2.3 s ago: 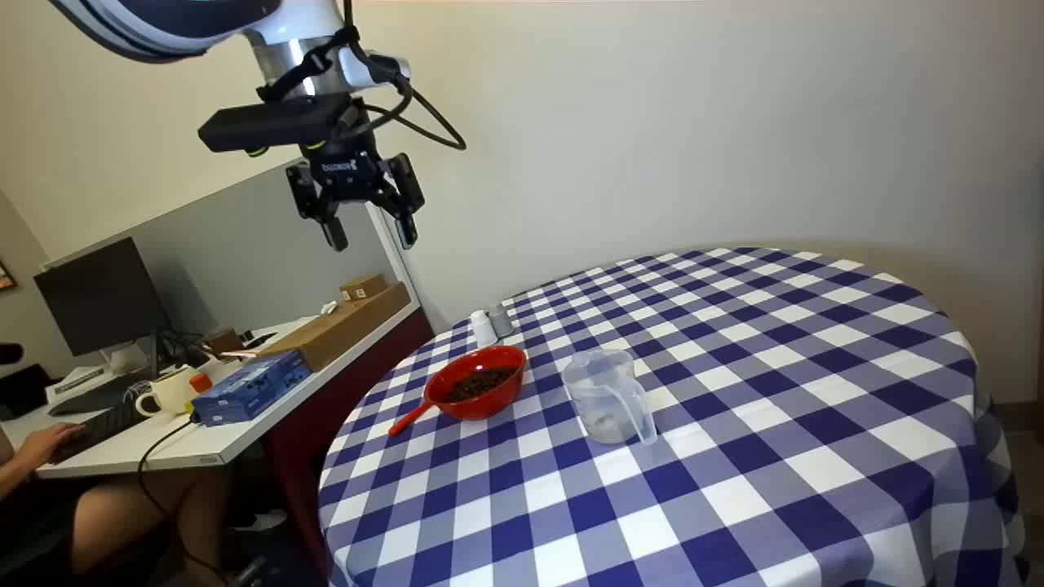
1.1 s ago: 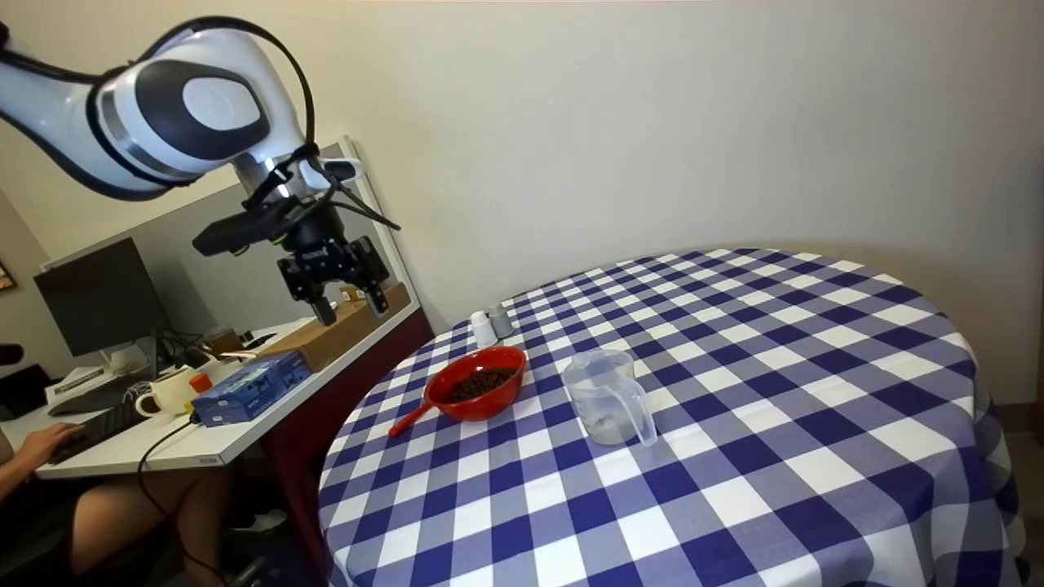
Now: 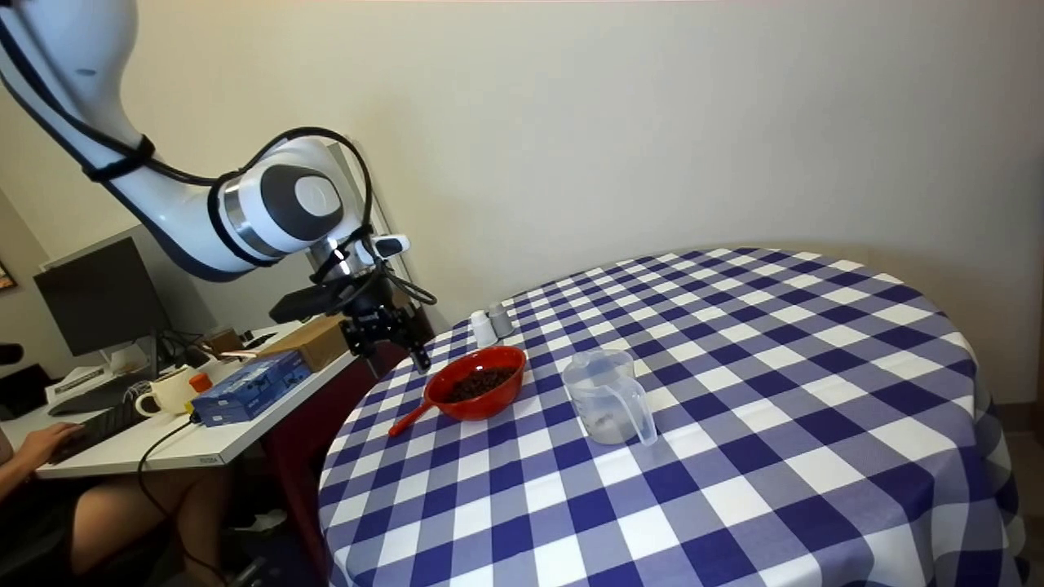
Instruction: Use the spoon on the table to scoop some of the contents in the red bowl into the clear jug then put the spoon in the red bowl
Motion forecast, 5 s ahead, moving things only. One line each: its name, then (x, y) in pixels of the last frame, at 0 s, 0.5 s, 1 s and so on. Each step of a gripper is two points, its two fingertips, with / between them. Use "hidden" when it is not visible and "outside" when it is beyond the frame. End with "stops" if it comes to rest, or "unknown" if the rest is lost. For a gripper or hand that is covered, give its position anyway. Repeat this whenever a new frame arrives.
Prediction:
red-handled spoon: (423, 409) (423, 409) (423, 409) (423, 409) (423, 409) (423, 408) (423, 406) (415, 381) (404, 341) (424, 329) (428, 342)
gripper: (424, 371)/(385, 375) (411, 381)/(374, 386) (415, 394)/(382, 395) (420, 407)/(389, 402) (423, 418)/(392, 412) (416, 423)/(400, 420) (412, 422)/(405, 421) (406, 409)/(399, 408) (379, 363)/(372, 360) (399, 346)/(393, 341) (411, 365)/(403, 360)

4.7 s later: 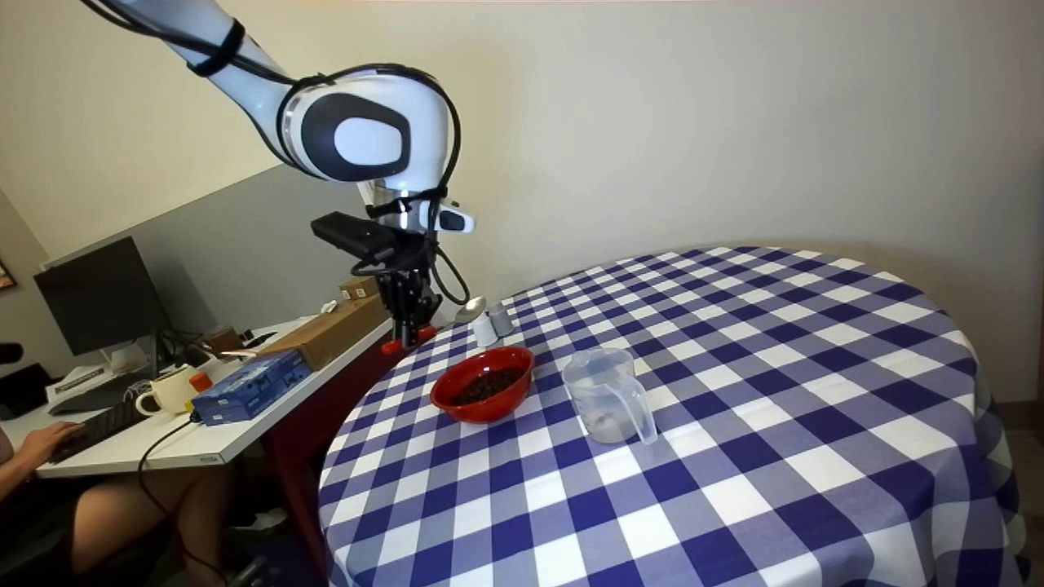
red-handled spoon: (434, 328) (426, 349) (428, 366) (436, 375) (434, 381) (434, 383) (434, 385) (440, 388) (454, 391) (466, 392) (468, 390)
gripper: (409, 349)/(402, 344) (405, 372)/(397, 368) (398, 378)/(390, 373) (415, 389)/(408, 384) (402, 384)/(394, 379) (403, 387)/(395, 381) (404, 390)/(397, 384) (419, 393)/(411, 388) (439, 399)/(430, 396) (451, 401)/(441, 401) (449, 405)/(439, 406)

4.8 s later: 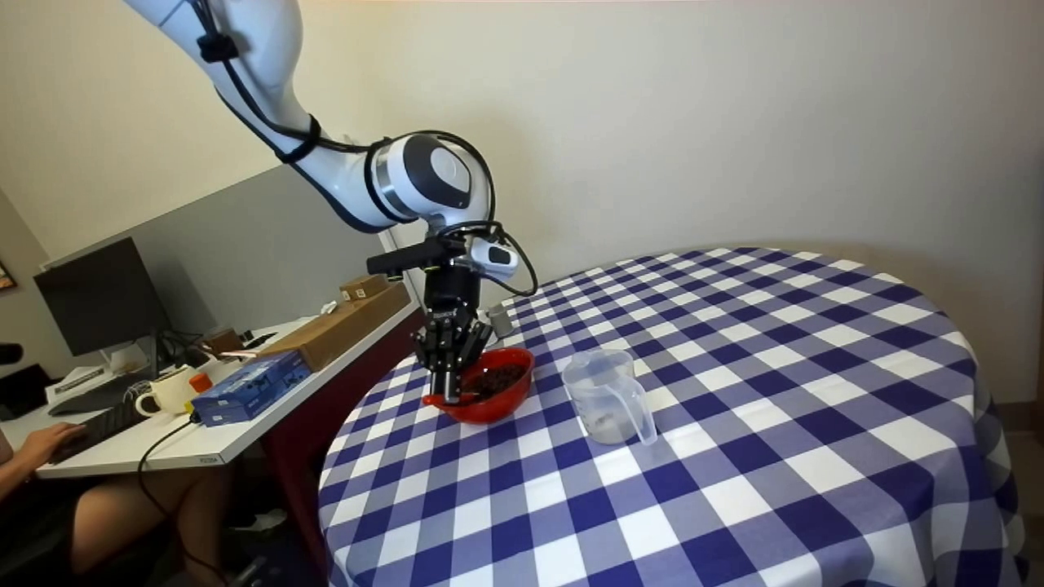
red-handled spoon: (471, 391) (463, 388) (455, 380) (452, 367) (457, 352) (471, 341) (494, 337) (515, 336) (530, 345) (545, 354) (552, 354)
gripper: (452, 404)/(441, 405) (443, 404)/(433, 405) (435, 393)/(425, 394) (433, 383)/(422, 384) (436, 367)/(425, 368) (449, 355)/(439, 356) (469, 354)/(458, 355) (489, 355)/(478, 355) (502, 368)/(491, 367) (514, 378)/(503, 376) (527, 376)/(516, 376)

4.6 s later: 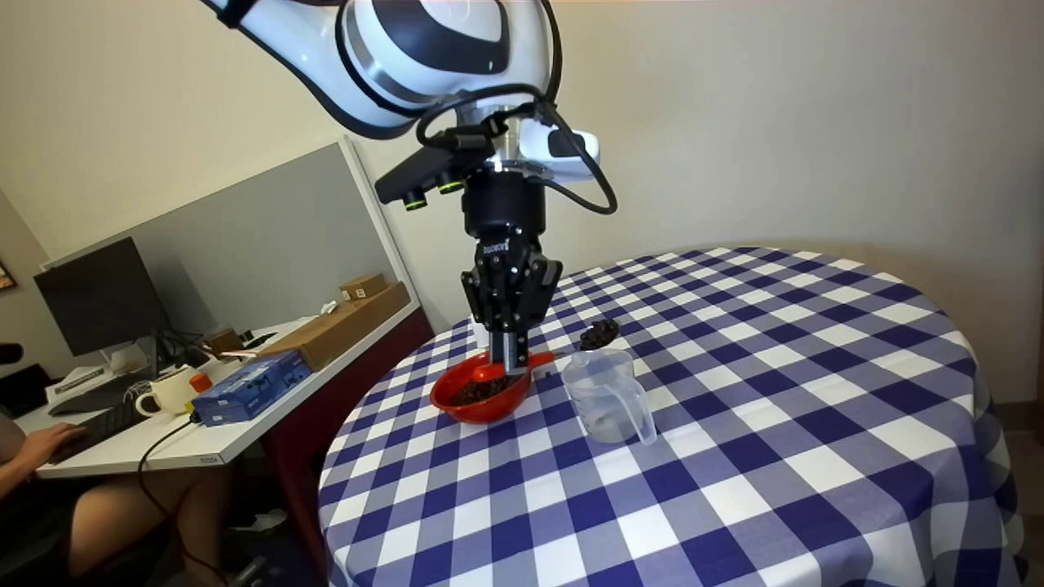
red-handled spoon: (548, 355) (553, 353) (558, 351) (563, 349) (571, 342) (571, 336) (564, 328) (499, 328) (461, 356) (458, 386) (471, 395)
gripper: (517, 378)/(506, 376) (528, 376)/(516, 376) (531, 374)/(520, 377) (541, 364)/(530, 370) (554, 357)/(543, 367) (570, 345)/(559, 359) (553, 343)/(544, 355) (486, 339)/(477, 346) (444, 373)/(433, 377) (444, 401)/(434, 404) (459, 413)/(448, 416)

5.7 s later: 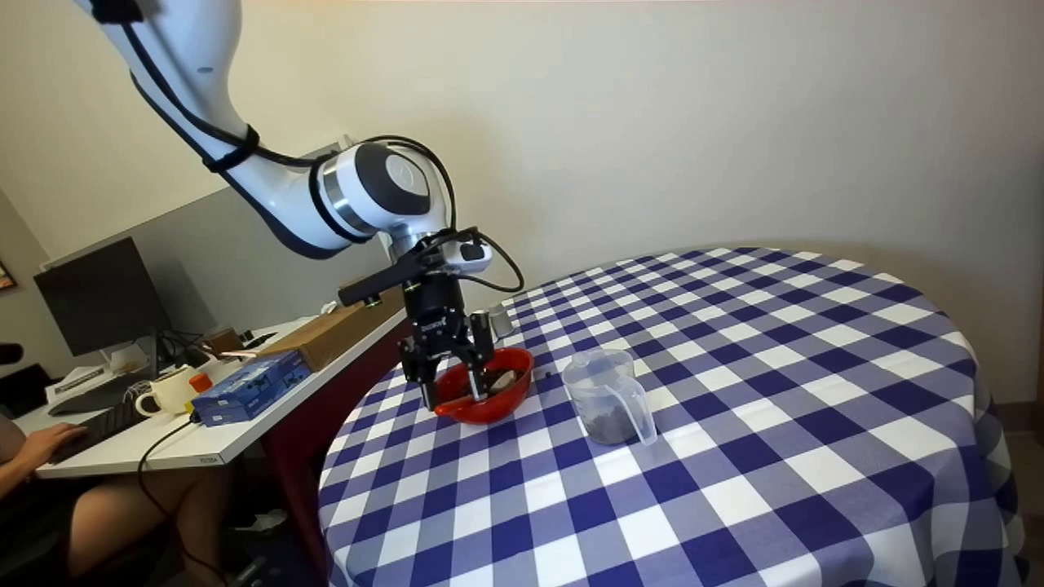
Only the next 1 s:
gripper: (480, 401)/(439, 412) (489, 357)/(442, 369) (477, 318)/(436, 322)

